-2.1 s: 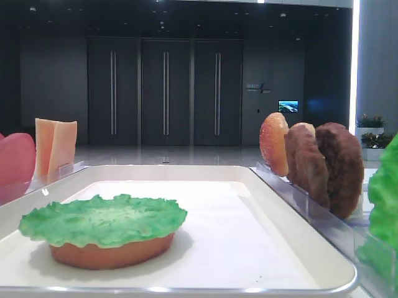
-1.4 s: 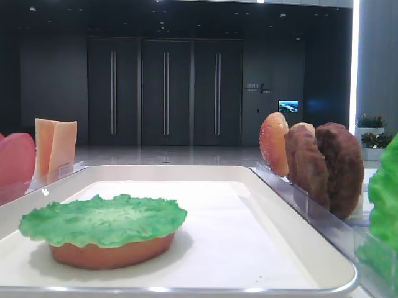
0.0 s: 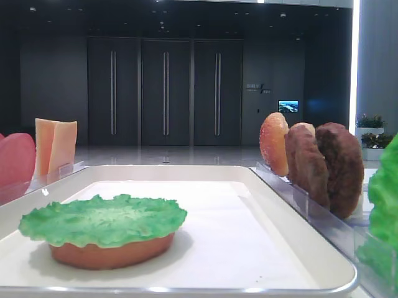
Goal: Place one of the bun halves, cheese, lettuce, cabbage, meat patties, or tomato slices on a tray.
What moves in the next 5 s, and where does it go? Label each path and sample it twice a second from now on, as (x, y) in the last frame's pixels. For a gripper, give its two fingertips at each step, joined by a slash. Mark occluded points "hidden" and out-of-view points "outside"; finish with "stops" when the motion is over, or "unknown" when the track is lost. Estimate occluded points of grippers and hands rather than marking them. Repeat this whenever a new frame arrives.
robot's left gripper: outside outside outside outside outside (18, 105)/(49, 101) (8, 114)/(41, 112) outside/(30, 157) outside/(26, 174) outside/(18, 174) (5, 167)/(10, 167)

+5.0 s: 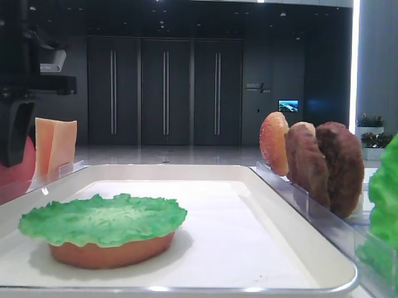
red tomato slice: (12, 169) (33, 134) (36, 119) (33, 114) (46, 101) (72, 81) (17, 62) (2, 71) (31, 72) (78, 66) (100, 70)
robot's left gripper: (4, 170)/(9, 170) (36, 125)/(41, 125) (32, 119)/(37, 119) (23, 112)/(29, 112) (43, 100)/(48, 98) (73, 85)/(78, 84) outside outside (82, 58)/(88, 53) (128, 62)/(132, 56) (83, 72)/(87, 65)

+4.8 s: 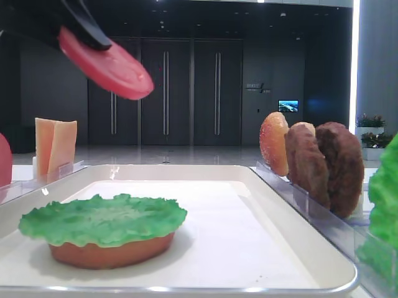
red tomato slice: (106, 62) (96, 87) (102, 126) (109, 147) (110, 157) (102, 170) (94, 178) (89, 184) (84, 189) (83, 195) (79, 212)
robot's left gripper: (95, 66)/(99, 60) (98, 106)/(101, 99) (100, 137)/(104, 131) (106, 152)/(110, 145) (106, 163)/(110, 157) (93, 178)/(105, 159) (90, 182)/(106, 158) (71, 196)/(103, 157) (50, 193)/(86, 160) (26, 198)/(68, 168) (5, 212)/(50, 185)

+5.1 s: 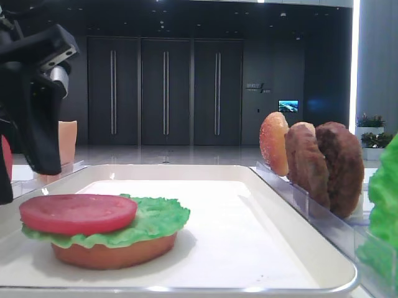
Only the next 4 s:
robot's left gripper: outside/(39, 189) (26, 160)/(65, 137) (0, 98)/(29, 92) outside outside stops

